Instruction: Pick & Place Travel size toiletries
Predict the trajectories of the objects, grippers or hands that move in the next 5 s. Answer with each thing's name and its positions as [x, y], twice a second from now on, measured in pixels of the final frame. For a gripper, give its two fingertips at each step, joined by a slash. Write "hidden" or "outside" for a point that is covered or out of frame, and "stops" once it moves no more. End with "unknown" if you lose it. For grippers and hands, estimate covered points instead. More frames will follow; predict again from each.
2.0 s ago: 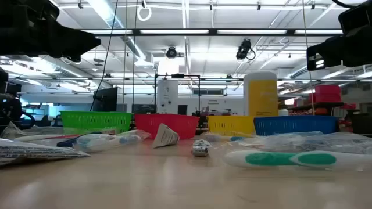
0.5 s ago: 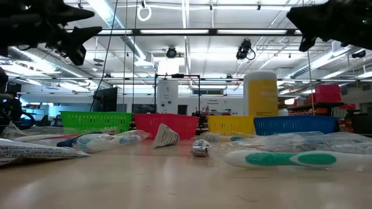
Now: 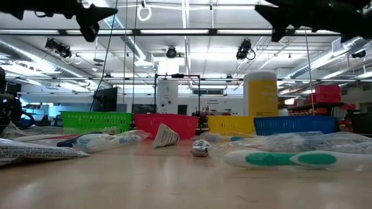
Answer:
blue disposable razor: [78, 139] [78, 139] [78, 139] [78, 139] [74, 138] [70, 136] [99, 110] [105, 78] [105, 105] hidden hidden
robot's left gripper: [119, 14]/outside [113, 56]/[113, 42] [94, 109]/[100, 100] [88, 138]/[97, 132] [90, 139]/[98, 136] [93, 139]/[95, 138] [122, 106]/[124, 105] [119, 80]/[121, 80] [114, 109]/[116, 110] [108, 124]/[110, 124] [112, 119]/[115, 119]
robot's right gripper: [257, 1]/[252, 11] [236, 58]/[235, 64] [234, 65]/[234, 69] [232, 59]/[231, 62] [232, 60]/[231, 63] [232, 60]/[231, 63] [232, 61]/[231, 63] [233, 62]/[232, 65] [236, 68]/[235, 71] [236, 68]/[235, 72] [243, 81]/[242, 86]

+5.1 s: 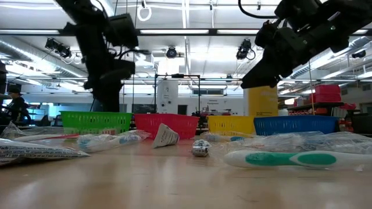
small white toothpaste tube: [166, 136] [166, 136] [166, 136] [166, 136] [165, 136] [164, 137] [164, 138] [167, 134] [171, 131] [175, 98] [170, 111]
robot's left gripper: [116, 113]/[119, 113] [131, 87]/[133, 83] [125, 65]/[128, 55] [152, 93]/[160, 81] [163, 128]/[171, 122] [151, 134]/[156, 133] [152, 135]/[154, 136] [152, 145]/[154, 147] [162, 134]/[164, 135] [166, 99]/[169, 100] [164, 117]/[168, 117]

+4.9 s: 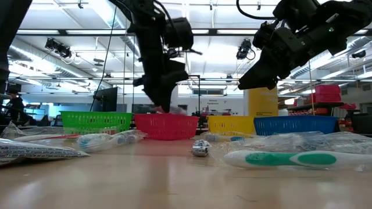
wrapped blue and white toothbrush: [233, 138] [233, 138] [233, 138] [233, 138] [233, 138] [233, 138] [231, 136] [228, 130] [231, 100] [241, 102] [238, 118]
robot's left gripper: [162, 112]/[167, 113] [167, 123]/[173, 123] [169, 109]/[174, 110] [166, 67]/[169, 64] [143, 57]/[145, 53] [155, 59]/[157, 54] [159, 55]/[160, 50] [158, 56]/[159, 51] stops
robot's right gripper: [239, 83]/[239, 88] [241, 88]/[240, 93] [241, 93]/[240, 98] [242, 95]/[242, 100] [252, 98]/[251, 104] [249, 113]/[249, 119] [241, 145]/[245, 144] [231, 141]/[231, 141] [234, 85]/[234, 85] [251, 108]/[252, 108] [242, 115]/[246, 116]

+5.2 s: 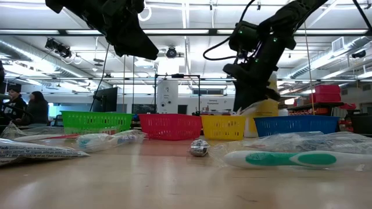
blue disposable razor: hidden hidden hidden hidden hidden hidden hidden hidden [287, 97] [264, 81] [240, 65]
robot's left gripper: [156, 58]/[158, 53] [157, 58]/[158, 53] [157, 57]/[158, 52] [157, 58]/[158, 52] [156, 58]/[158, 53] [156, 58]/[158, 53] [156, 58]/[158, 53] [156, 58]/[158, 53] [157, 57]/[159, 51] [183, 42]/[185, 33] [211, 47]/[214, 38]
robot's right gripper: [235, 112]/[240, 114] [227, 103]/[230, 107] [234, 81]/[230, 89] [314, 98]/[295, 107] [317, 125]/[288, 127] [313, 148]/[290, 146] [302, 149]/[298, 148] [291, 121]/[289, 121] [279, 93]/[277, 94] [230, 56]/[229, 57] [221, 53]/[221, 54]

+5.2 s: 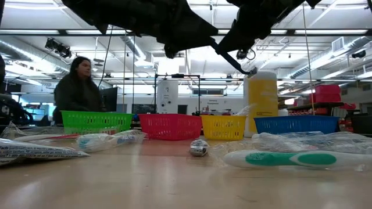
blue disposable razor: [231, 59] [230, 59] [229, 59] [221, 67] [177, 69] hidden hidden hidden hidden hidden hidden
robot's left gripper: [214, 40]/[217, 31] [215, 38]/[216, 33] [215, 38]/[216, 36] [211, 47]/[212, 45] [175, 47]/[177, 45] [122, 69]/[124, 68] [113, 89]/[115, 89] [113, 94]/[114, 93] [116, 86]/[119, 85] [128, 69]/[131, 65] [129, 67]/[132, 64]
robot's right gripper: [218, 50]/[218, 51] [214, 44]/[213, 46] [213, 45]/[212, 47] [215, 46]/[214, 50] [221, 40]/[220, 45] [229, 48]/[227, 52] [231, 45]/[228, 53] [232, 59]/[227, 67] [218, 68]/[206, 79] [215, 141]/[196, 139] [211, 154]/[201, 152]

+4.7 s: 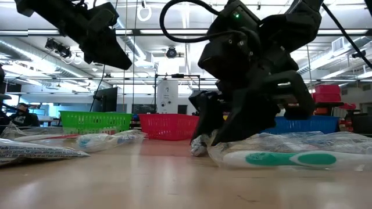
wrapped metal nail clipper: [201, 146] [196, 143] [229, 81] [285, 98] hidden hidden hidden hidden hidden hidden hidden
robot's left gripper: [129, 68]/[132, 64] [130, 66]/[133, 62] [130, 67]/[133, 63] [130, 67]/[133, 64] [130, 67]/[133, 64] [130, 67]/[133, 64] [131, 68]/[134, 63] [134, 74]/[136, 67] [147, 77]/[148, 70] [151, 71]/[153, 63] [151, 71]/[153, 63]
robot's right gripper: [216, 151]/[197, 148] [207, 153]/[203, 152] [232, 84]/[231, 84] [292, 99]/[293, 99] [302, 126]/[304, 125] [261, 85]/[264, 88] [241, 62]/[241, 69] [245, 79]/[243, 84] [272, 83]/[256, 92] [259, 54]/[257, 73] [275, 129]/[280, 138]

